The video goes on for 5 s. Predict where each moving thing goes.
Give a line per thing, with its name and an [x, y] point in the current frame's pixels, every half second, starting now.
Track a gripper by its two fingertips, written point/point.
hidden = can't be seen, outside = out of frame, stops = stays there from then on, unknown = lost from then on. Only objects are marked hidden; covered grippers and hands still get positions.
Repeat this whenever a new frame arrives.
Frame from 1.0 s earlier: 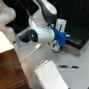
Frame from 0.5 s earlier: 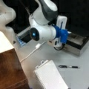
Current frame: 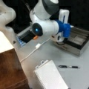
jewelry box lid: [76, 27] [77, 25] [78, 22] [79, 21] [80, 20] [81, 19] [81, 18] [82, 17] stops
gripper: [68, 26]/[68, 25] [70, 21]/[70, 20] [71, 17]/[72, 16] [73, 13]/[73, 12] [75, 11]/[75, 9] [75, 10]/[75, 7] [74, 14]/[76, 5] [74, 15]/[77, 4] [70, 17]/[73, 6] [64, 19]/[69, 9] [59, 23]/[64, 13]

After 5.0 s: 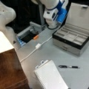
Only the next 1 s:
gripper: [59, 23]/[64, 13] [54, 29]/[61, 20] [49, 32]/[56, 25]

